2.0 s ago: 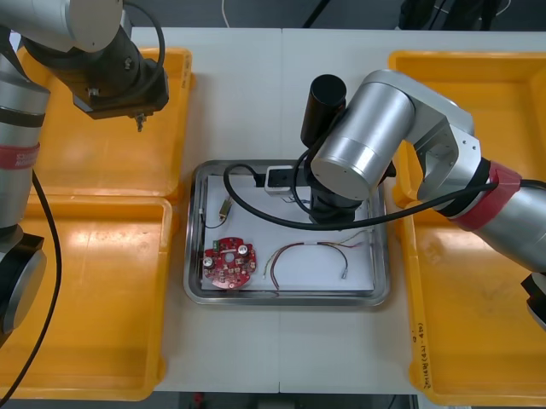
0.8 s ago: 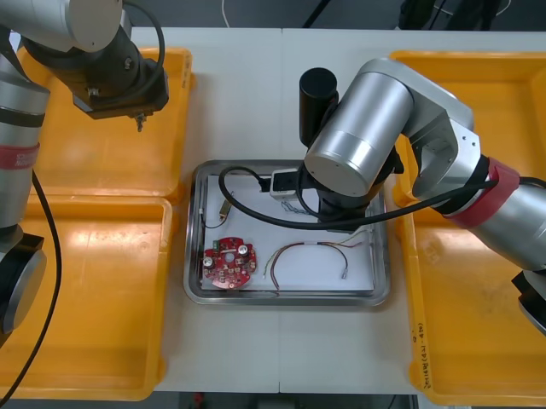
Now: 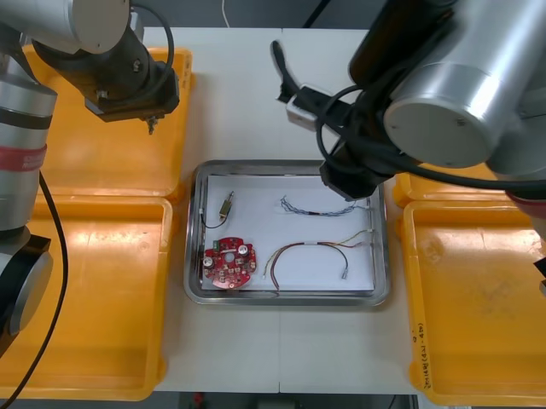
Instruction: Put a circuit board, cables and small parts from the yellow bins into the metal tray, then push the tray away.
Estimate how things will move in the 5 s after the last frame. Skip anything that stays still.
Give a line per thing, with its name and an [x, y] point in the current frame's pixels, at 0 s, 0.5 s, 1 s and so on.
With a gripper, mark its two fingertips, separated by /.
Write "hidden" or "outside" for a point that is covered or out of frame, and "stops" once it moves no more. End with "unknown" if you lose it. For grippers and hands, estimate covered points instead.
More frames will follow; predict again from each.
small blue part with black wire: [152, 119] [189, 146] [219, 180] [240, 194] [252, 204] stops
robot's left gripper: [158, 116]/[149, 118] [197, 137]/[187, 137] [232, 181]/[223, 181] [258, 196]/[250, 196] [261, 203]/[252, 202] [269, 206]/[242, 204] [260, 202]/[233, 200] [225, 160]/[194, 162] [167, 154]/[136, 158] [106, 167]/[75, 175] [58, 202]/[24, 206]
robot's right gripper: [334, 182]/[351, 155] [405, 173]/[431, 156] [470, 179]/[502, 175] [519, 197]/outside [533, 214]/outside [536, 216]/outside [535, 215]/outside [507, 218]/[541, 217] [438, 221]/[466, 211] [370, 235]/[394, 215] [331, 259]/[350, 234]

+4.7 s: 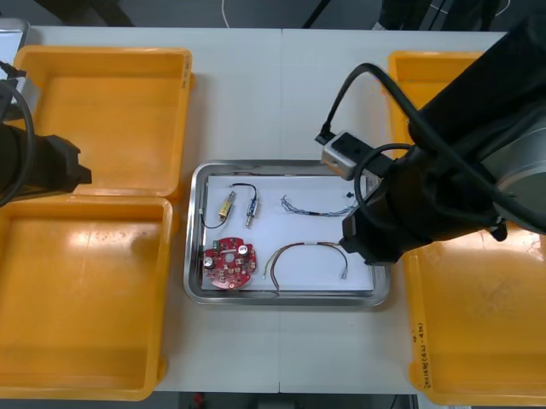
metal tray with white liner: [287, 232] [287, 232] [287, 232] [287, 232] [287, 232] [287, 232] [287, 232] [287, 232] [285, 228] [282, 218] [282, 203]
round red circuit board: [229, 263] [229, 263] [229, 263] [229, 263] [229, 263] [229, 263] [229, 263] [229, 263] [228, 260] [226, 252] [226, 236]
small yellow part with black wire: [224, 210] [224, 210] [224, 210] [224, 210] [224, 210] [224, 210] [224, 210] [224, 210] [222, 207] [219, 199] [219, 185]
small blue part with black wire: [251, 207] [251, 207] [251, 207] [251, 207] [251, 207] [251, 207] [251, 207] [251, 207] [250, 204] [246, 196] [246, 183]
blue and white twisted cable: [322, 210] hidden hidden hidden [322, 210] [322, 210] [322, 210] [322, 210] [321, 206] [317, 196] [317, 182]
red, black and yellow wire harness: [312, 254] [312, 254] [312, 254] [312, 254] [312, 254] [312, 254] [312, 254] [312, 254] [311, 250] [308, 241] [309, 225]
robot's left gripper: [85, 180]/[53, 185] [48, 214]/[14, 218] [41, 227]/[6, 231] [45, 237]/[11, 241] stops
robot's right gripper: [344, 245]/[366, 222] [332, 265]/[344, 234] [299, 294]/[304, 262] [290, 311]/[290, 279] [281, 311]/[282, 281] [284, 315]/[283, 285] [283, 314]/[282, 286] [284, 311]/[283, 282] [284, 301]/[284, 291] [282, 293]/[282, 283] [281, 272]/[281, 263]

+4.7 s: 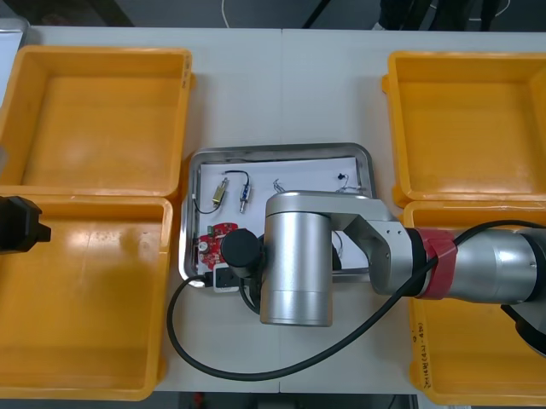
metal tray with white liner: [280, 213] [283, 196] [285, 179] [284, 161] [286, 142] [287, 124] [284, 112] [282, 100] [284, 92] [289, 87] [291, 86]
round red circuit board: [224, 247] [228, 229] [230, 210] [229, 190] [232, 168] [233, 147] [232, 135] [230, 125] [234, 118] [240, 114] [243, 114]
small yellow part with black wire: [217, 195] [221, 179] [224, 162] [224, 145] [228, 126] [231, 110] hidden [226, 87] [229, 81] [234, 76] [237, 74]
small blue part with black wire: [244, 193] [248, 176] [251, 160] [251, 143] [254, 124] [255, 108] [253, 97] [250, 86] [253, 80] [258, 74] [260, 72]
blue and white twisted cable: [315, 192] [318, 176] [320, 163] hidden hidden hidden hidden hidden hidden hidden hidden
red, black and yellow wire harness: [307, 236] [310, 218] [312, 200] [310, 182] [312, 162] [312, 144] [309, 132] [307, 118] [310, 111] [315, 106] [317, 106]
robot's right gripper: [281, 285]/[280, 276] [284, 265]/[284, 256] [285, 247]/[285, 239] [282, 225]/[282, 217] [285, 200]/[285, 194] [285, 181]/[286, 175] [281, 167]/[281, 161] [282, 154]/[282, 148] [285, 145]/[285, 139] [290, 140]/[290, 134] [292, 149]/[292, 128]

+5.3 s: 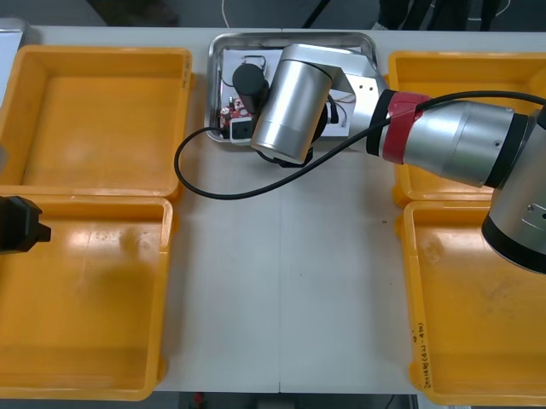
robot's right gripper: [290, 152]/[290, 127] [296, 157]/[297, 130] [309, 152]/[316, 122] [340, 156]/[360, 131] [434, 165]/[461, 153] [522, 195]/outside [542, 203]/outside outside outside outside outside

